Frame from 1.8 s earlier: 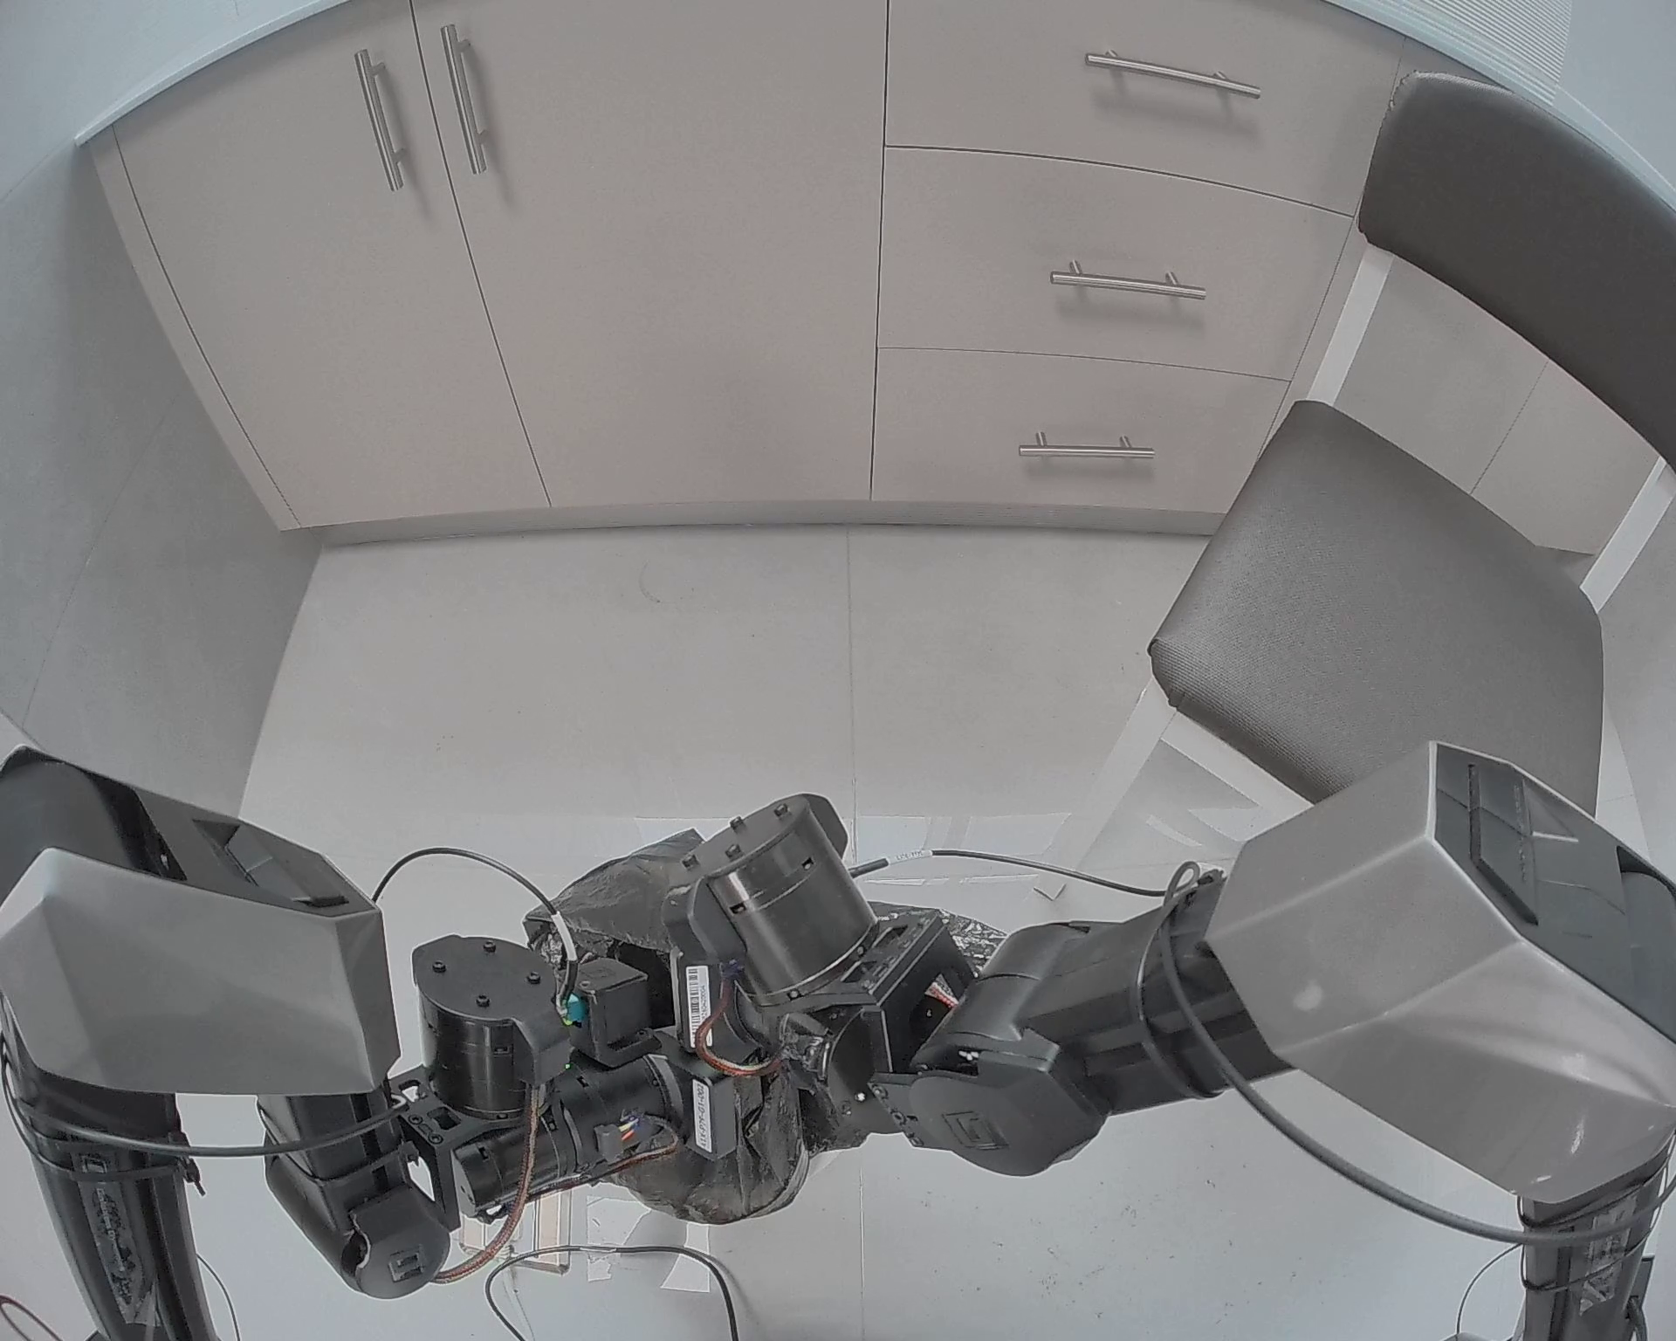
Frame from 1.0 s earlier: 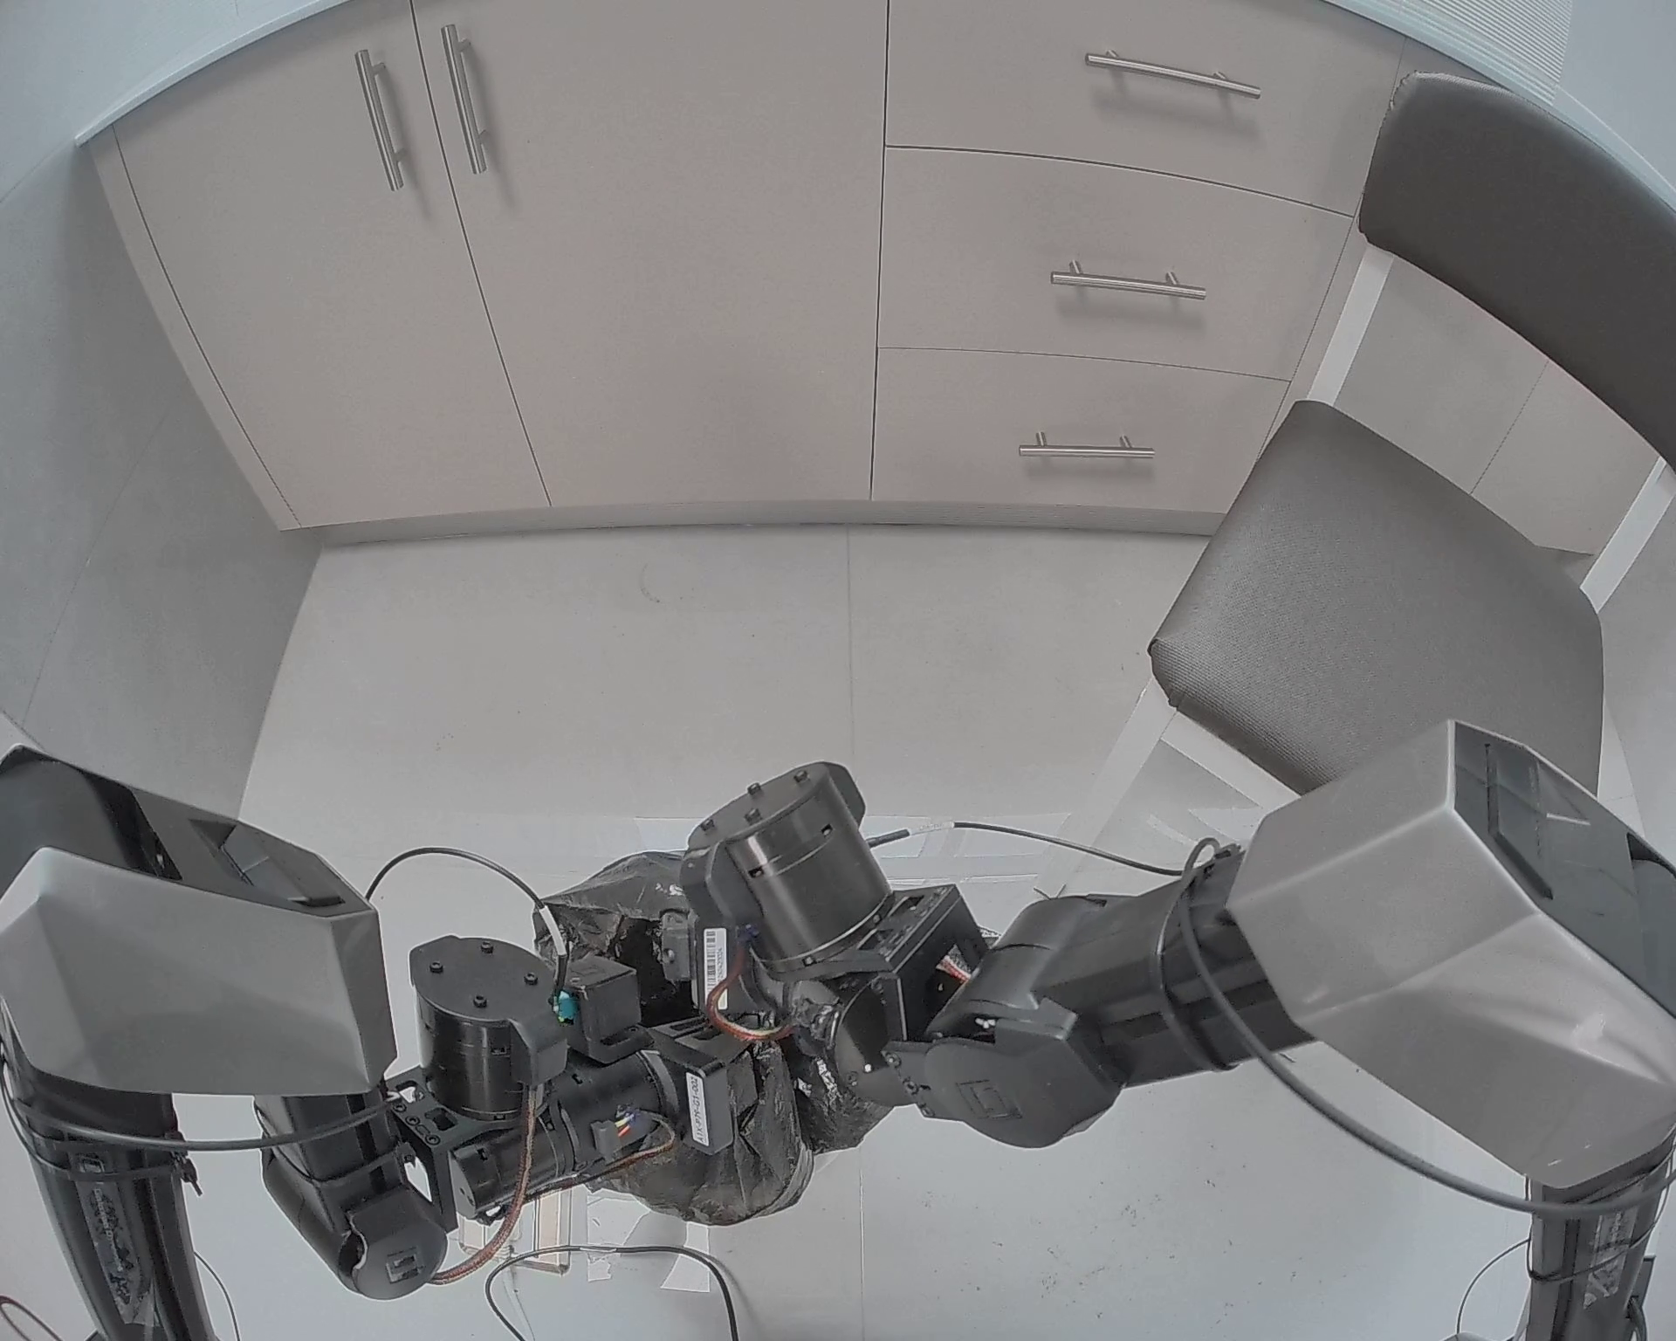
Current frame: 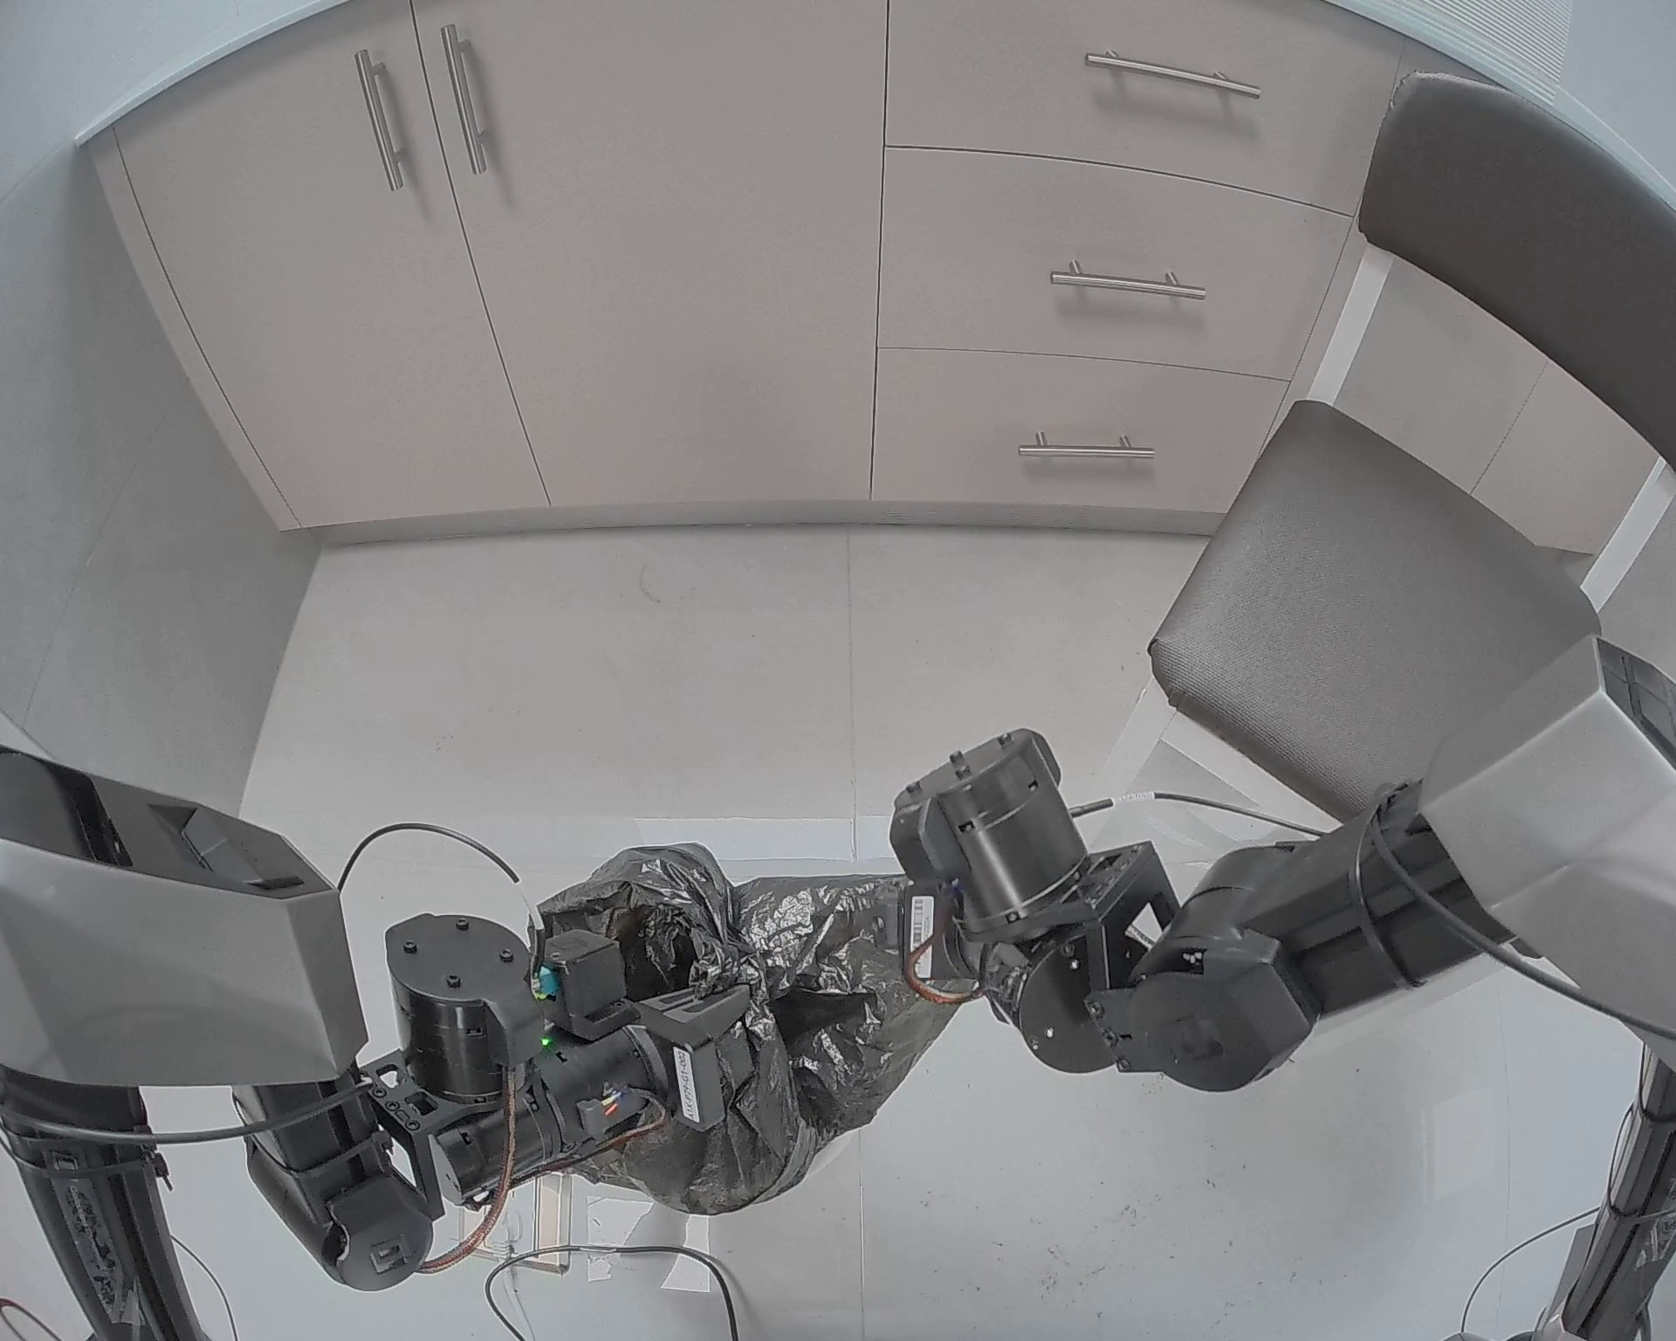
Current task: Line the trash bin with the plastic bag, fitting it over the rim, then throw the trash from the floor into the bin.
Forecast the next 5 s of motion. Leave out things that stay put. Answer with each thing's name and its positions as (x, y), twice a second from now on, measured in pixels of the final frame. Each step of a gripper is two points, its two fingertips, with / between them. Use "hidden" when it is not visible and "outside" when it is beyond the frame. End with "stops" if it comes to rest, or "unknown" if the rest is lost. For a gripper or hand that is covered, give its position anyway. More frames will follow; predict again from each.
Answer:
black plastic bag: (738, 1016) (736, 1016) (732, 1016) (725, 1019) (714, 1023) (700, 1024) stops
robot's right gripper: (891, 884)/(1048, 878) (896, 931)/(1047, 927) (840, 940)/(985, 952) (894, 926)/(904, 927) (844, 954)/(851, 954) (808, 1013)/(815, 1013) (833, 1024)/(839, 1024) (852, 1016)/(858, 1016) (797, 1014)/(892, 1014) (773, 1016)/(913, 1017) (803, 963)/(942, 971)

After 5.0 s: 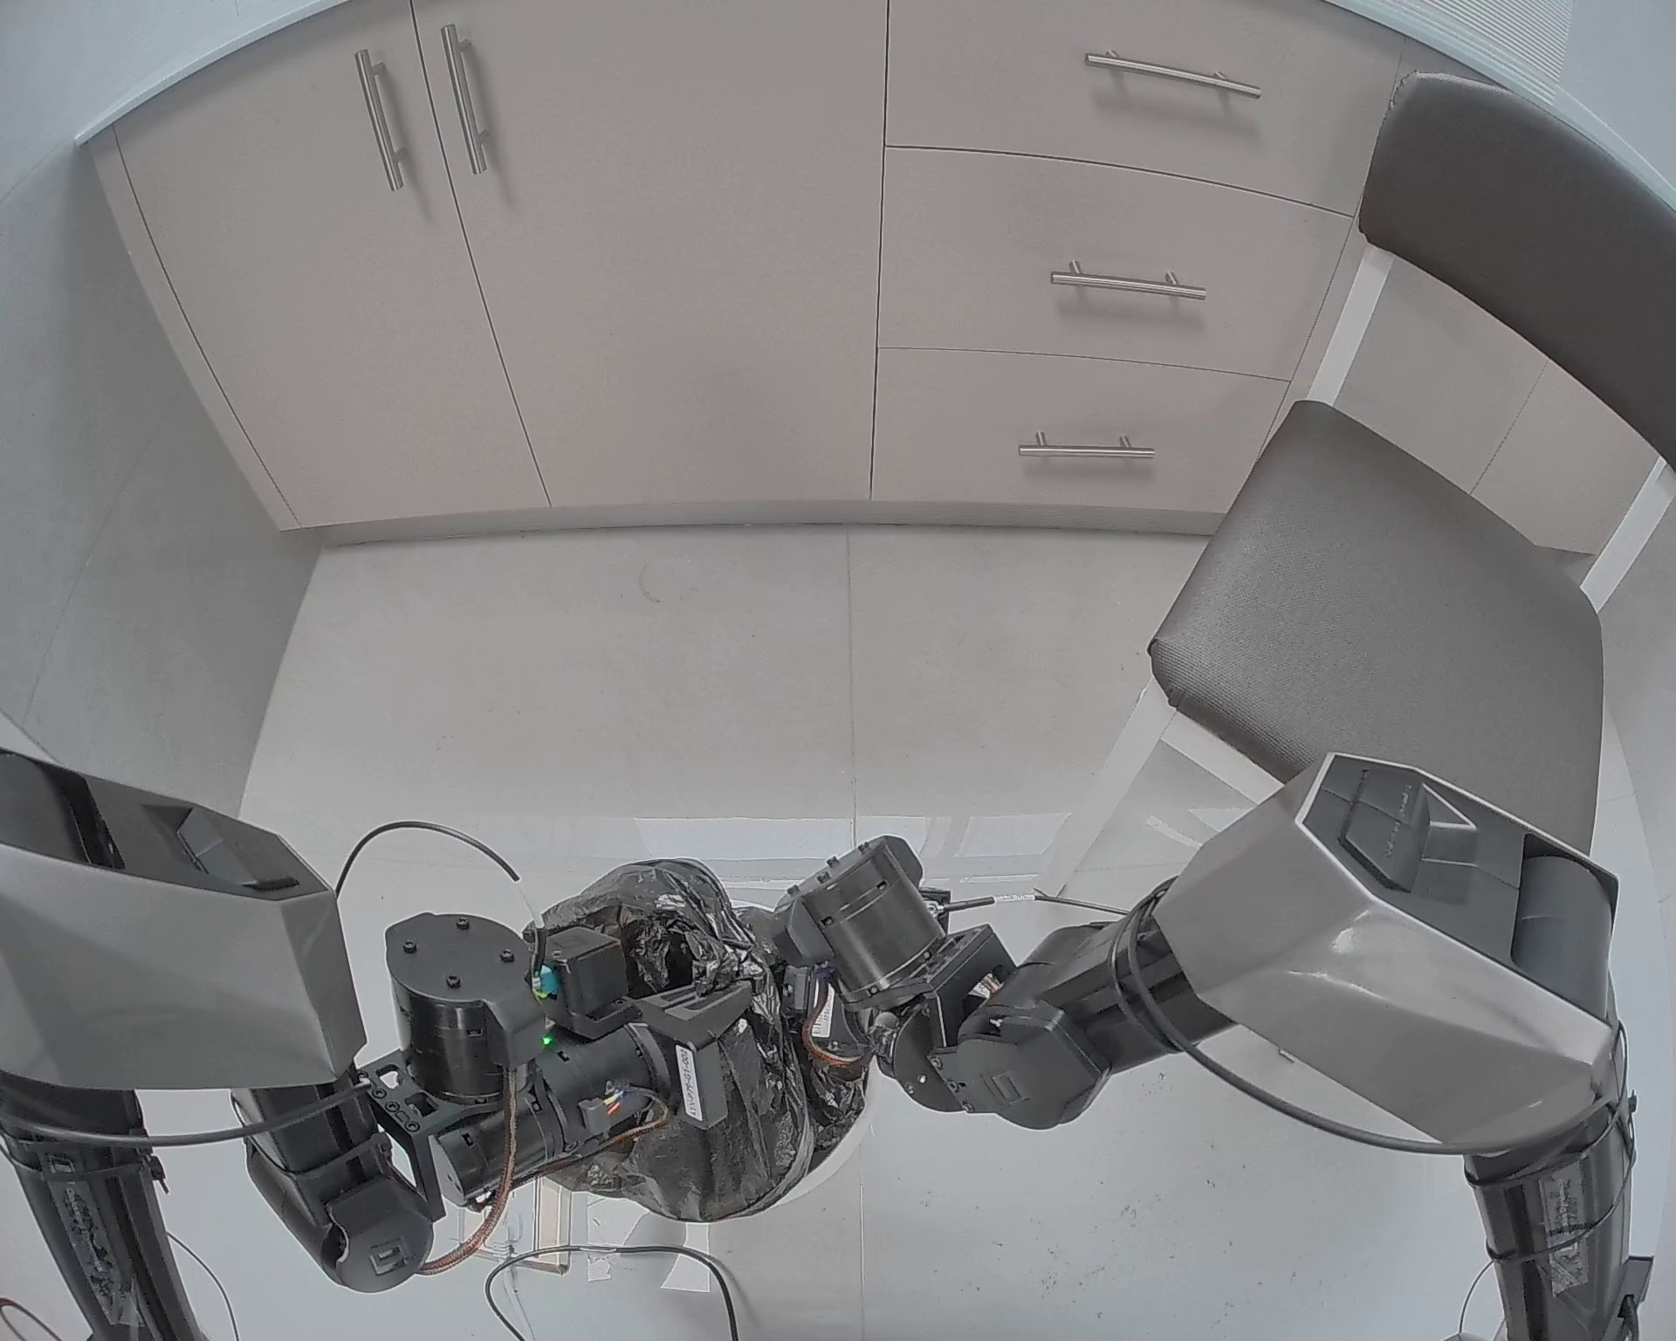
robot's left gripper: (739, 987)/(746, 989) (743, 985)/(750, 988) (745, 986)/(751, 988) (747, 982)/(753, 984) (745, 987)/(752, 989) (747, 986)/(753, 988) (745, 979)/(752, 981) (767, 986)/(773, 988) (771, 986)/(778, 988) (765, 984)/(772, 986) (743, 989)/(784, 1000)
robot's right gripper: (803, 963)/(942, 971) (829, 986)/(962, 989) (835, 1001)/(965, 1004) (889, 980)/(1026, 981) (903, 1000)/(1051, 992) (805, 1047)/(962, 987) (760, 1094)/(900, 1012) (711, 1079)/(851, 1000) (749, 1045)/(793, 1021) (774, 1038)/(780, 1034) (774, 1038)/(780, 1034)

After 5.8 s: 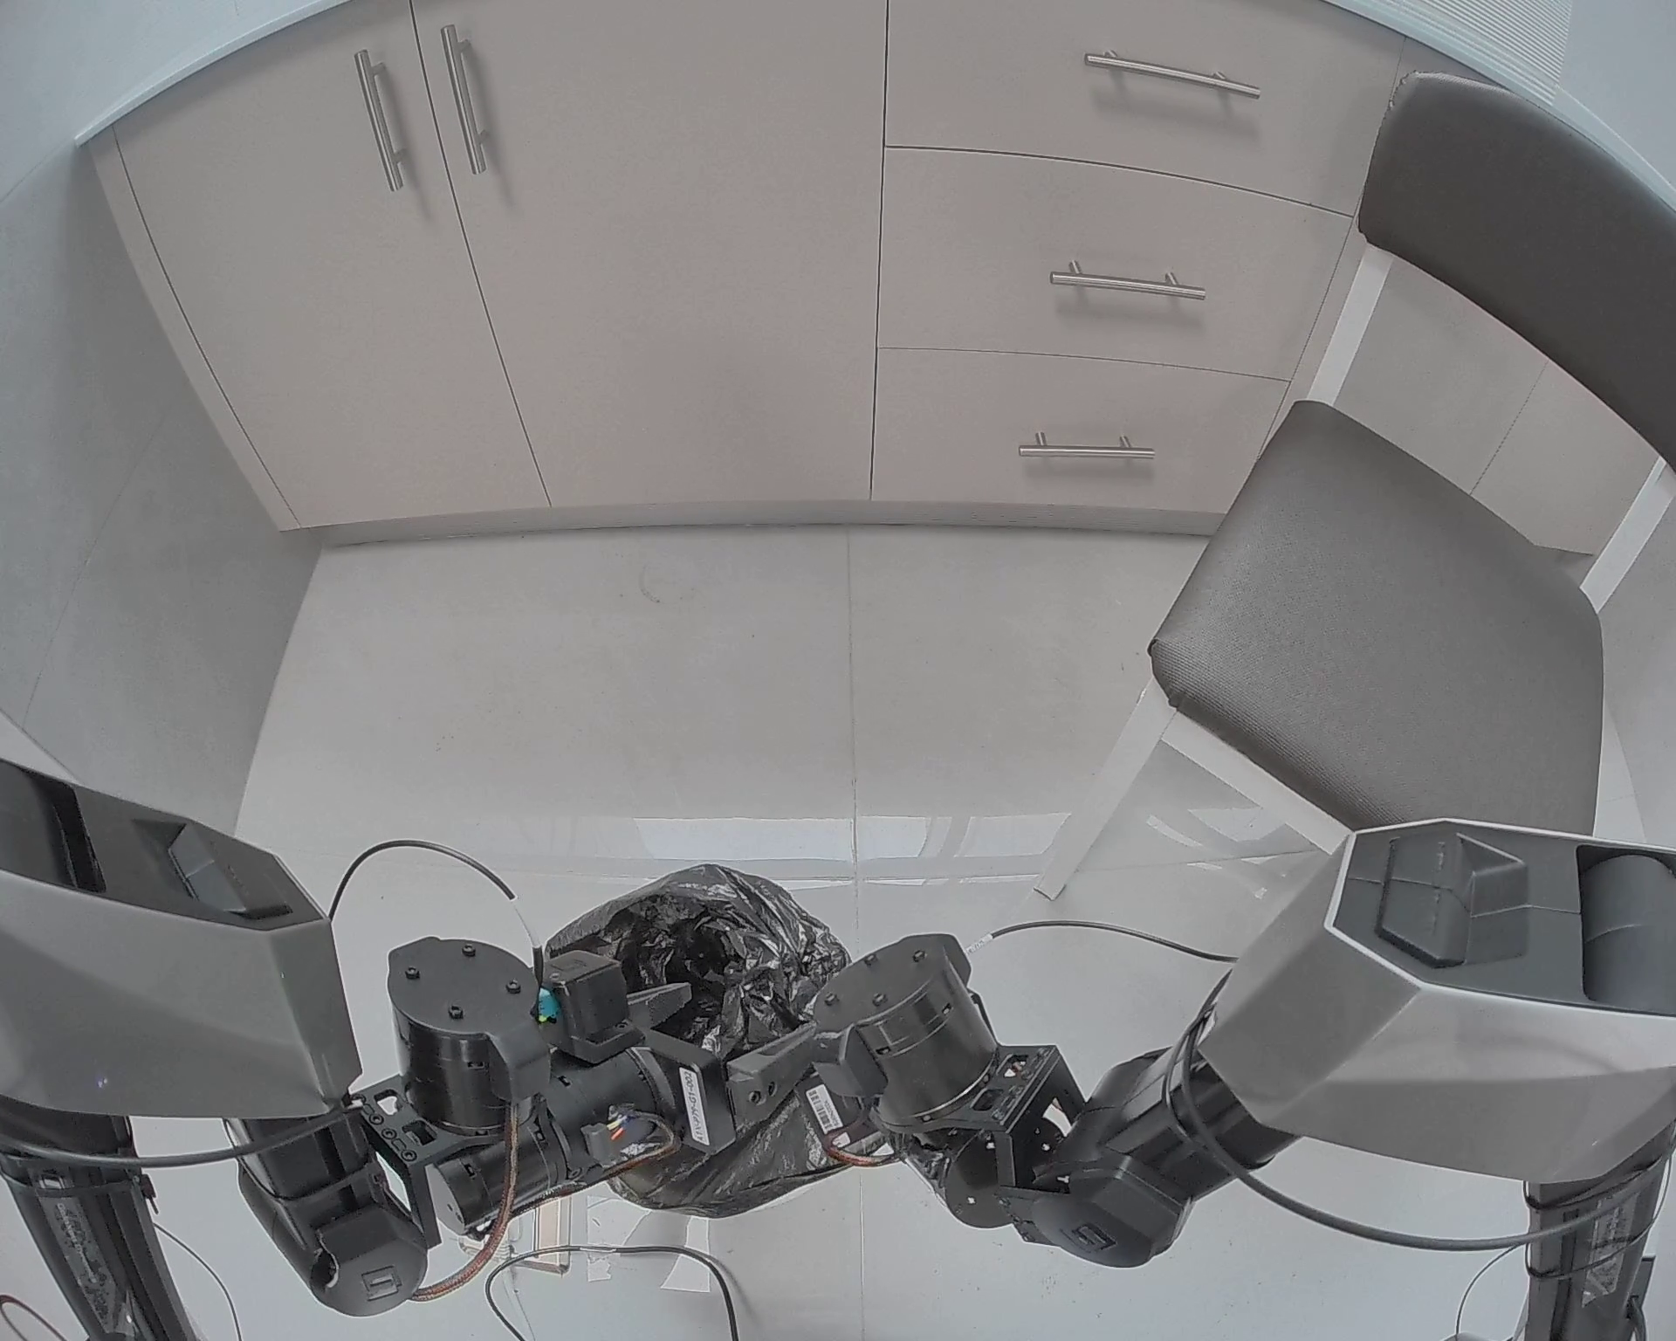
robot's left gripper: (688, 995)/(818, 1031) (687, 999)/(817, 1035) (685, 1000)/(815, 1035) (681, 1007)/(807, 1037) (660, 1002)/(780, 1022) (680, 896)/(791, 904) (673, 877)/(781, 881) (673, 883)/(781, 887) stops
robot's right gripper: (846, 1015)/(853, 1012) (909, 1080)/(915, 1077) (927, 1104)/(933, 1101) (961, 1057)/(967, 1055) (948, 1047)/(954, 1044) (944, 1046)/(951, 1043) (947, 1044)/(957, 1040) (875, 1028)/(1017, 976) (819, 963)/(961, 910) (817, 947)/(951, 901) (832, 917)/(963, 880)

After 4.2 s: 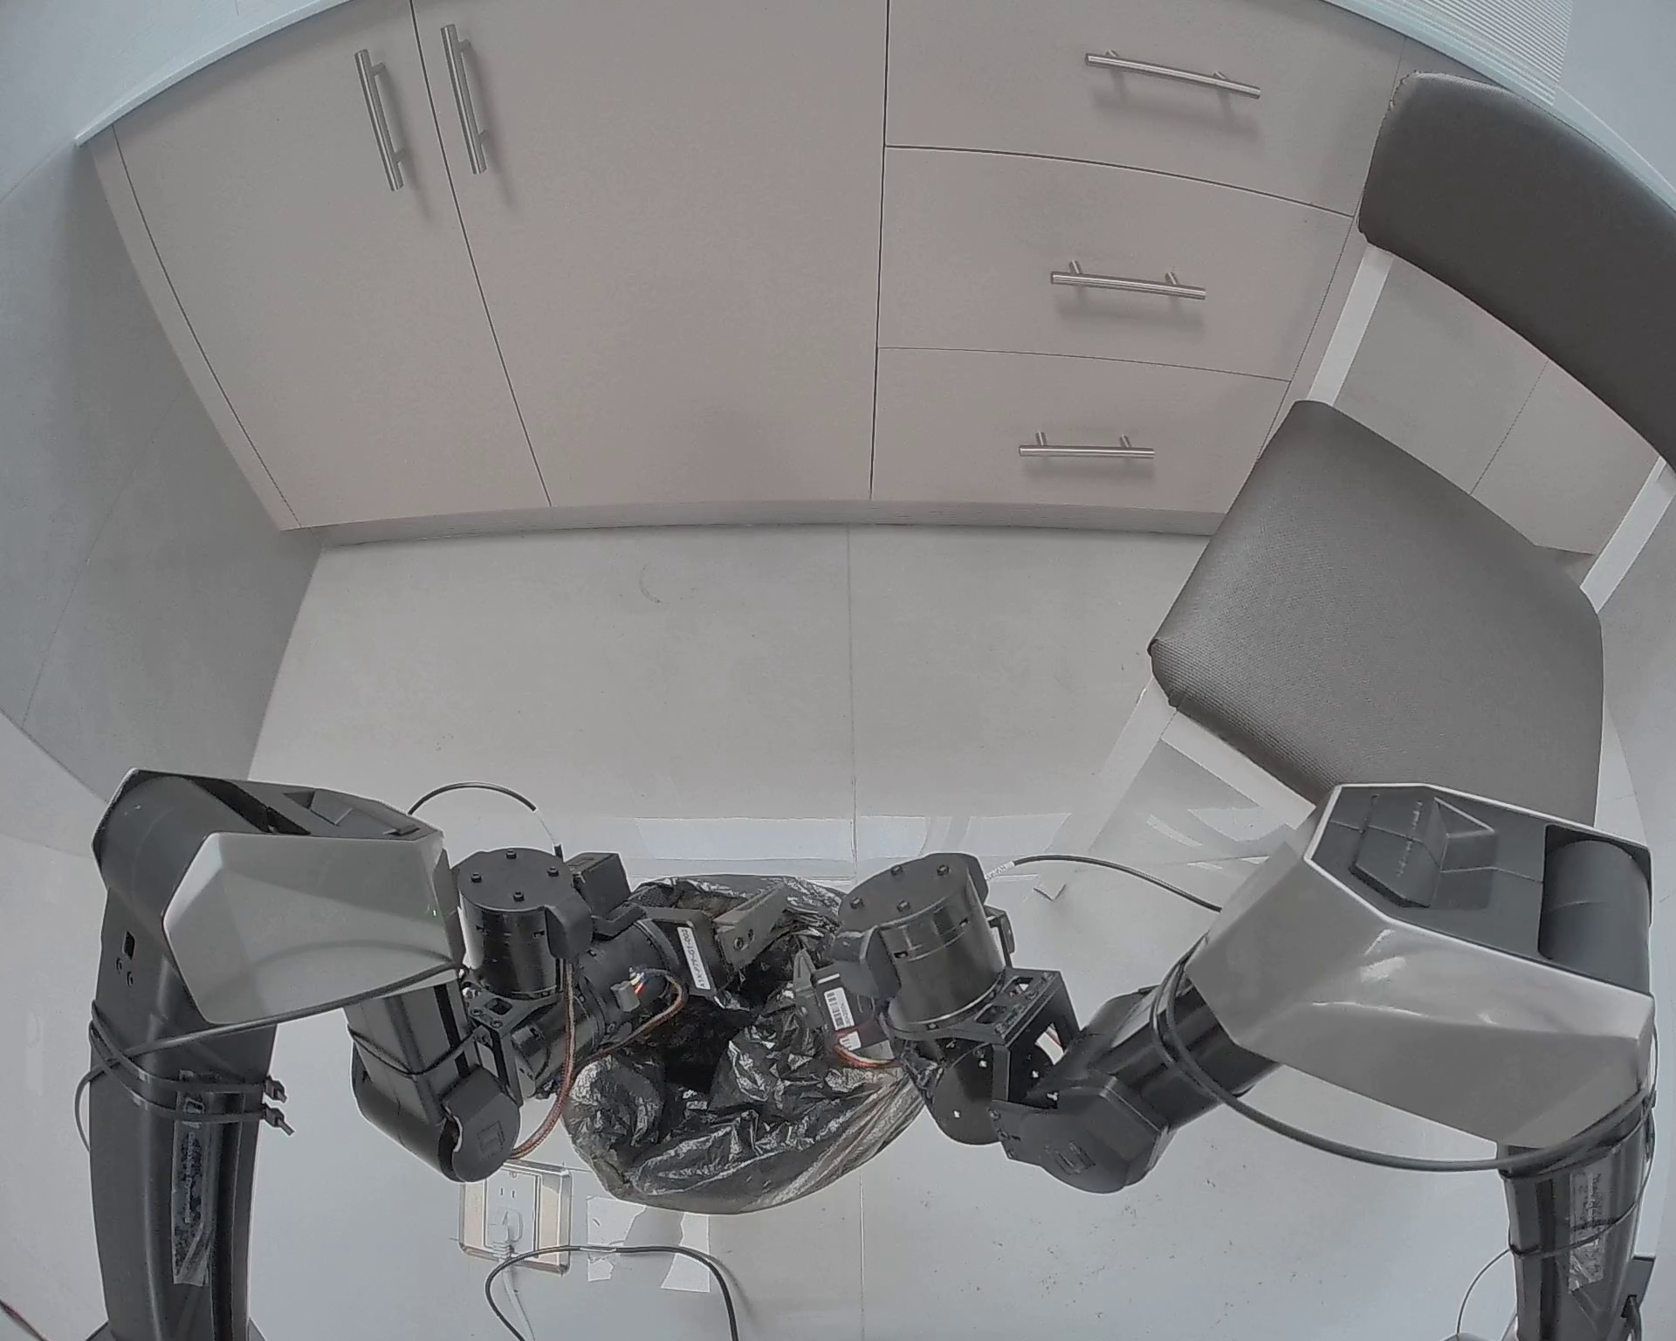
robot's left gripper: (671, 888)/(778, 891) (669, 888)/(777, 892) (669, 891)/(778, 896) (654, 896)/(762, 902) (640, 909)/(752, 922) (641, 911)/(754, 924) (653, 909)/(768, 925) (653, 945)/(769, 979) (622, 930)/(739, 959) (604, 907)/(723, 922) (603, 906)/(722, 920)
robot's right gripper: (808, 947)/(947, 897) (824, 938)/(956, 895) (834, 903)/(964, 871) (841, 875)/(972, 854) (853, 876)/(981, 859) (850, 887)/(983, 860) (862, 1002)/(995, 956) (830, 1021)/(962, 974) (824, 1032)/(954, 984) (856, 1021)/(983, 978) (875, 1008)/(1002, 968)

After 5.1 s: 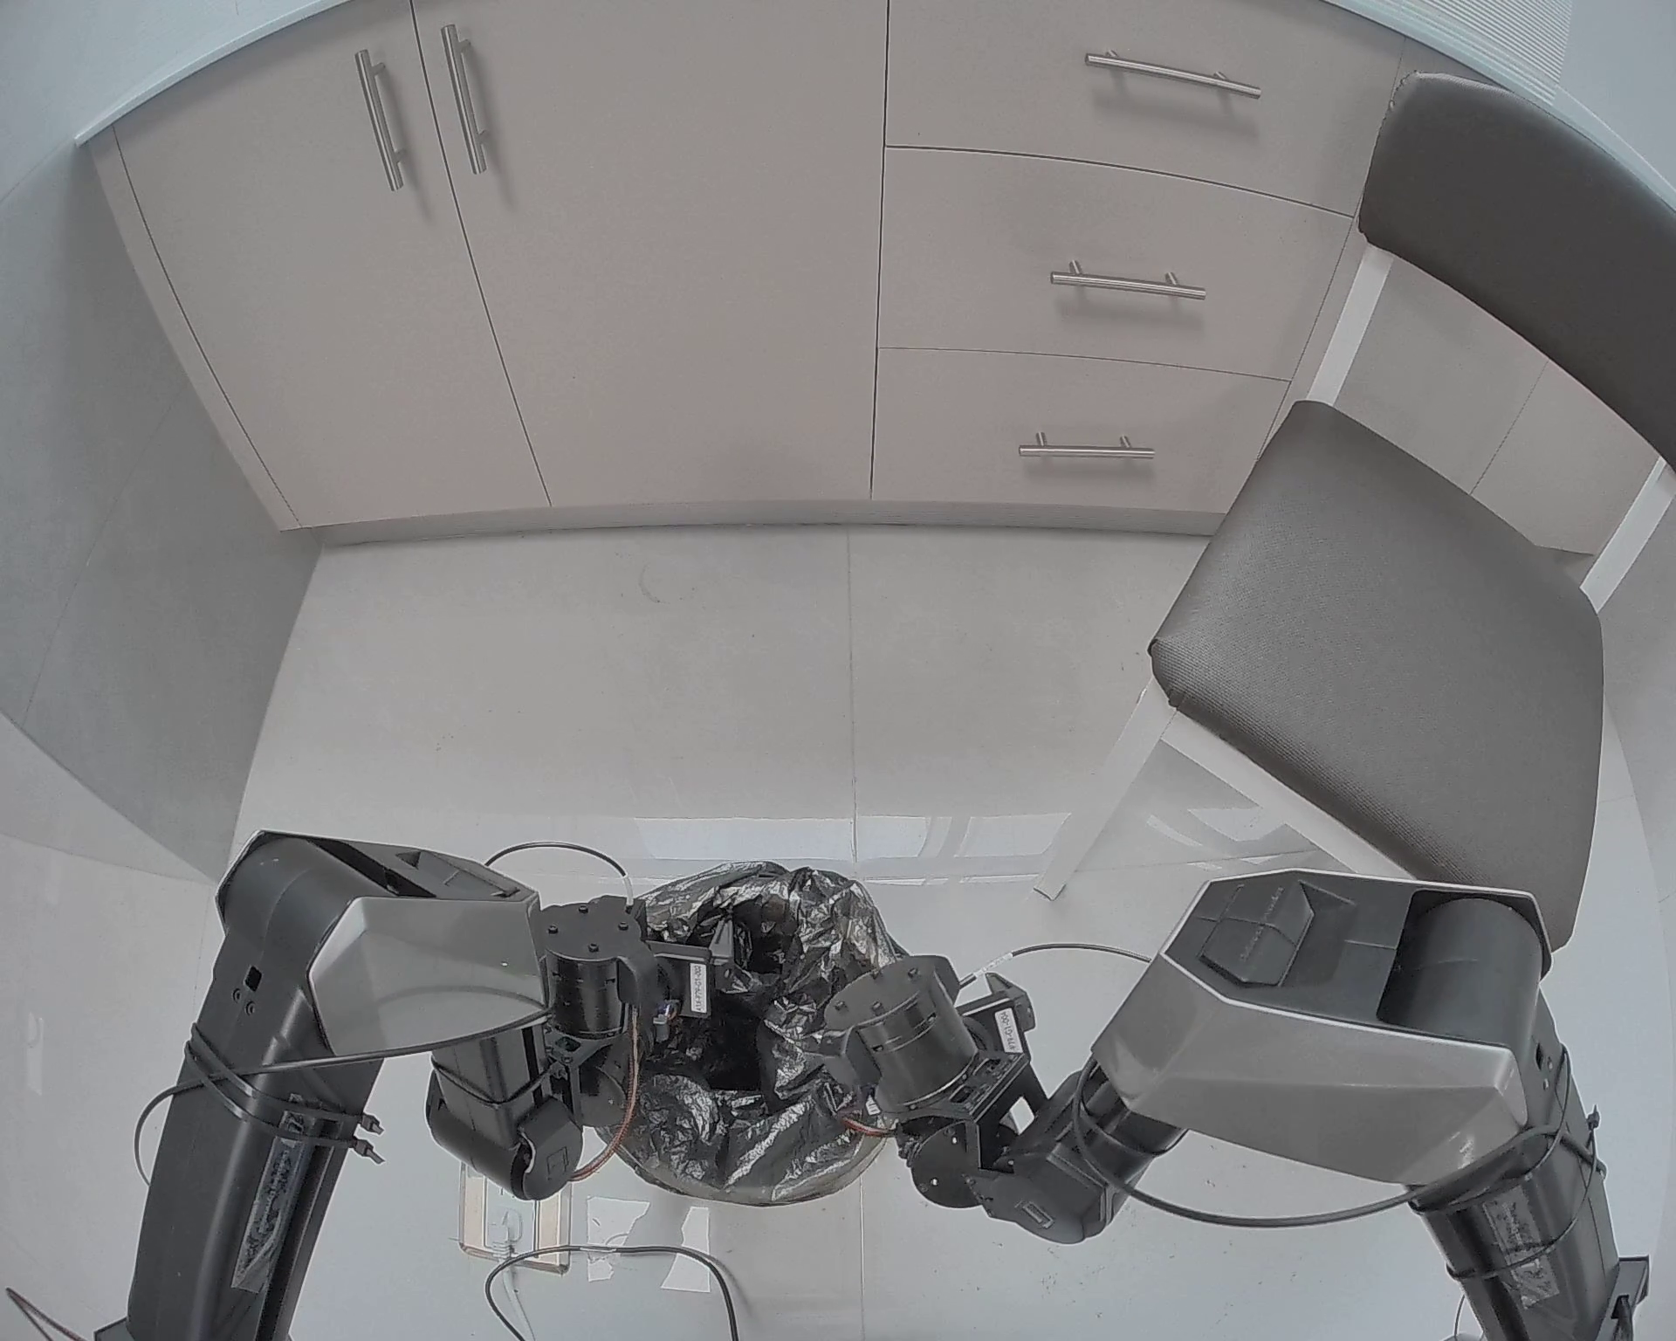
robot's right gripper: (853, 1016)/(983, 973) (762, 962)/(899, 916) (797, 935)/(923, 894) (871, 995)/(992, 948) (906, 1026)/(1032, 978) (836, 1040)/(967, 990) (798, 1047)/(924, 995) (848, 1090)/(970, 1034) (867, 1089)/(993, 1032) (833, 1087)/(972, 1022) (819, 1048)/(966, 984)

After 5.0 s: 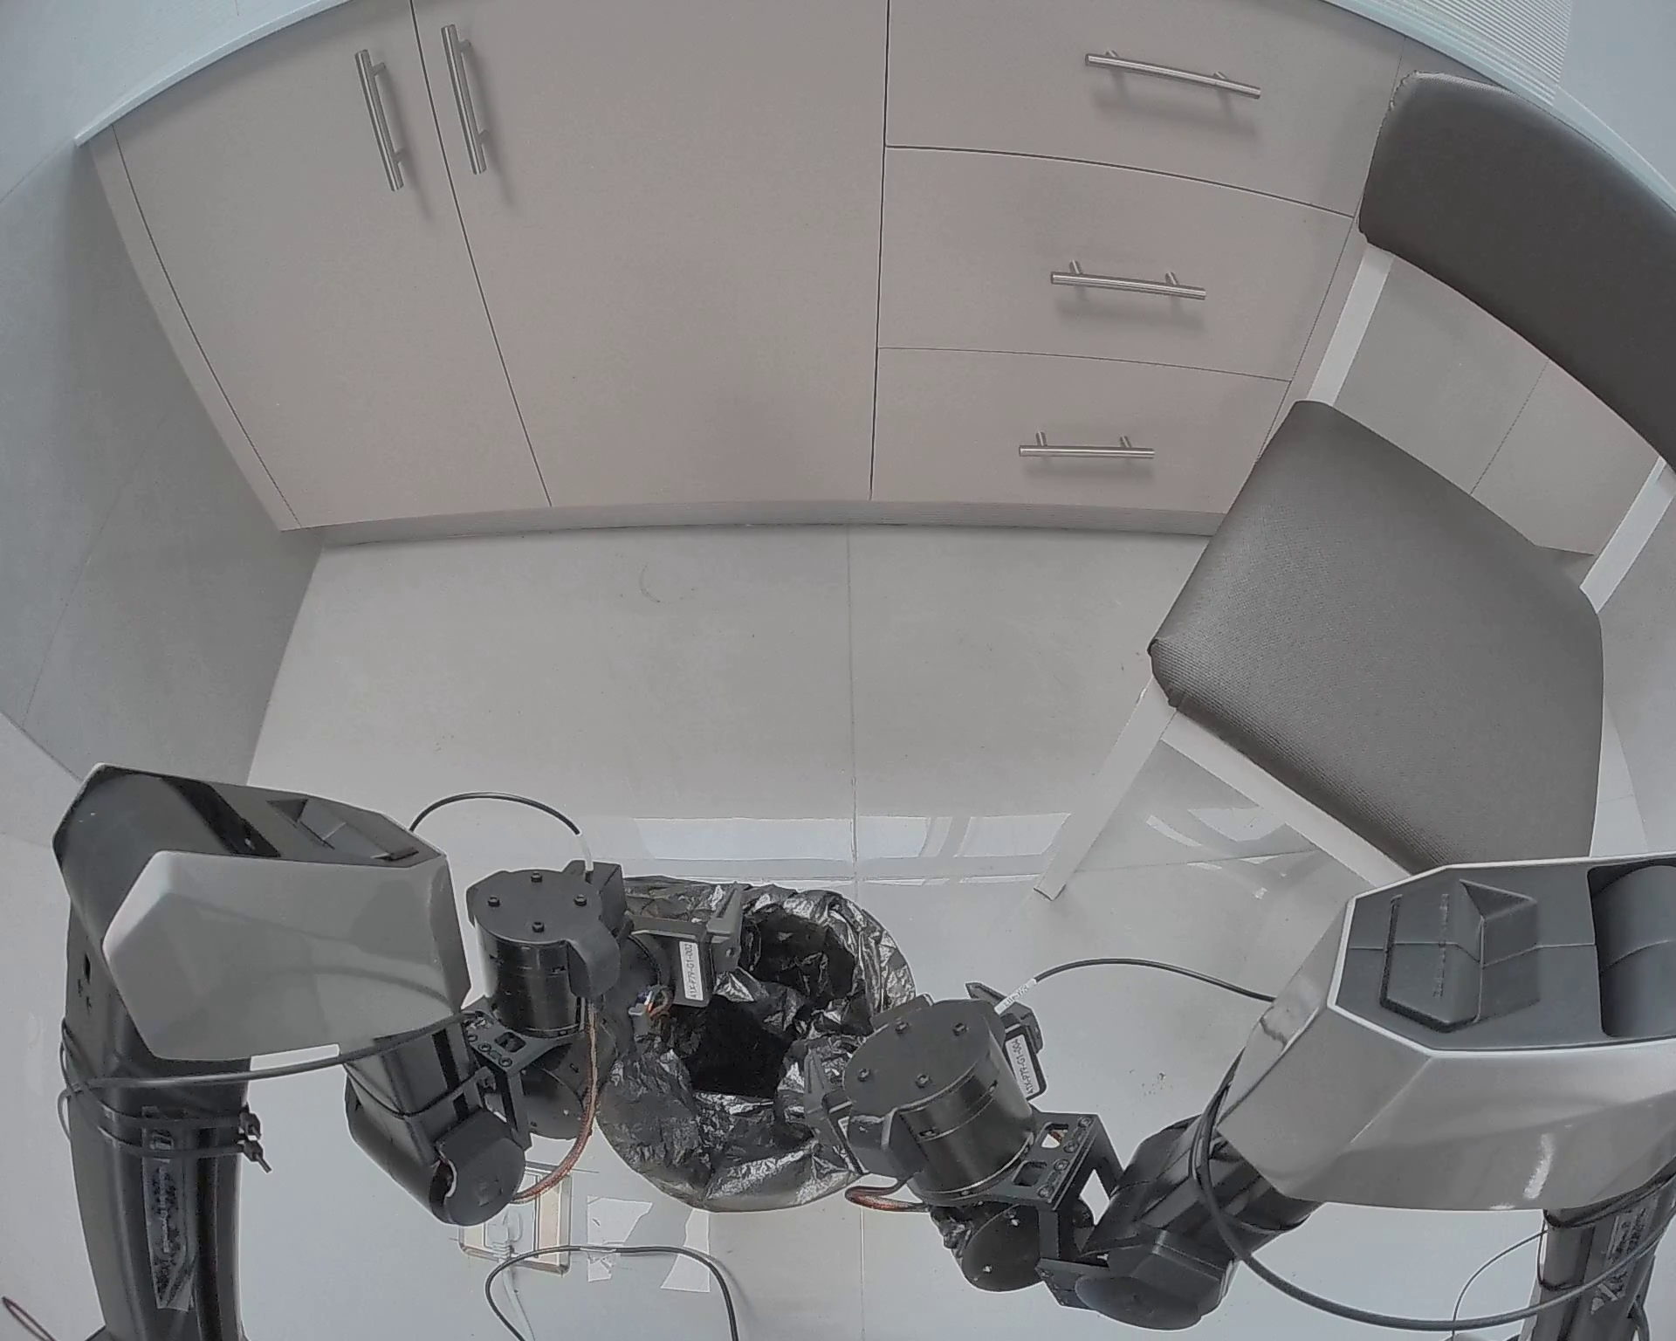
robot's left gripper: (598, 875)/(732, 889) (566, 909)/(696, 915) (593, 936)/(701, 927) (577, 895)/(681, 880) (588, 897)/(693, 884) (584, 877)/(689, 860) (582, 871)/(688, 855) (584, 874)/(689, 858) (584, 875)/(690, 860) (586, 877)/(692, 861) (584, 863)/(686, 839)
robot's right gripper: (819, 1048)/(966, 984) (820, 1046)/(968, 983) (823, 1060)/(967, 996) (815, 1059)/(960, 998) (738, 1005)/(885, 945) (665, 963)/(804, 907) (650, 926)/(789, 881) (655, 874)/(794, 844) (655, 864)/(793, 840) (651, 862)/(787, 840) (652, 894)/(784, 870)

